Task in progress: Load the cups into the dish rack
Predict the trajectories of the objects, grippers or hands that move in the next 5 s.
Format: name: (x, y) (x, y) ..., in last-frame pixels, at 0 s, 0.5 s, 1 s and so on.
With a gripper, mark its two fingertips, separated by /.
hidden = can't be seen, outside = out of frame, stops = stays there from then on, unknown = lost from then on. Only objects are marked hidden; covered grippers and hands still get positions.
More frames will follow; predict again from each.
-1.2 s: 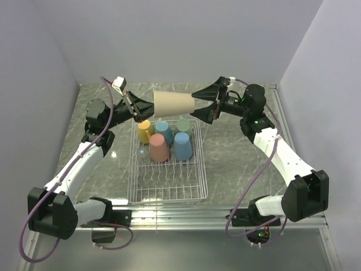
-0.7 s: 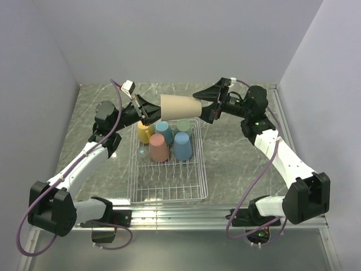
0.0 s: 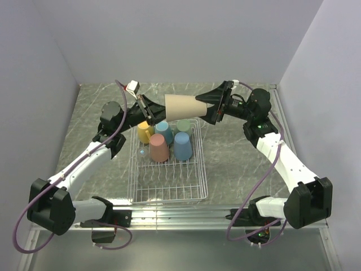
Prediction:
tall beige cup: (185, 107) (183, 111) (194, 124) (201, 142) (199, 165) (196, 171) (197, 181) (193, 181) stops
robot's left gripper: (175, 110)/(175, 110) (171, 120)/(177, 110) (150, 124)/(158, 115) (128, 119)/(141, 109) (130, 123)/(143, 114) (130, 126)/(143, 117) stops
robot's right gripper: (195, 98)/(193, 112) (194, 102)/(192, 115) (206, 102)/(206, 114) (200, 137)/(211, 142) (196, 157)/(210, 157) (193, 162)/(207, 160) (193, 177)/(207, 173) (187, 178)/(201, 173) (185, 175)/(200, 169) (185, 175)/(200, 170) (187, 177)/(206, 170)

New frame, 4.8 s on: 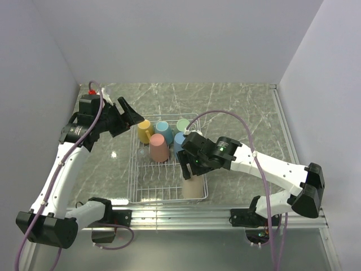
tall beige cup: (193, 181) (192, 181) (192, 181) (192, 181) (190, 182) (185, 183) stops
robot's left gripper: (129, 127)/(143, 118) (129, 127)/(142, 118) (129, 127)/(142, 118) (129, 127)/(142, 119) (128, 128)/(141, 119) (128, 129)/(141, 121) (128, 129)/(142, 120) (104, 117)/(121, 105) (93, 150)/(108, 136) (85, 156)/(102, 145) (90, 138)/(107, 130)
robot's right gripper: (185, 175)/(202, 170) (187, 176)/(207, 169) (184, 169)/(204, 162) (195, 160)/(195, 160) (195, 159)/(195, 159) (188, 173)/(188, 173) (185, 160)/(197, 157) (214, 142)/(234, 140) (228, 149)/(246, 150) (228, 149)/(247, 150) (228, 152)/(248, 152)

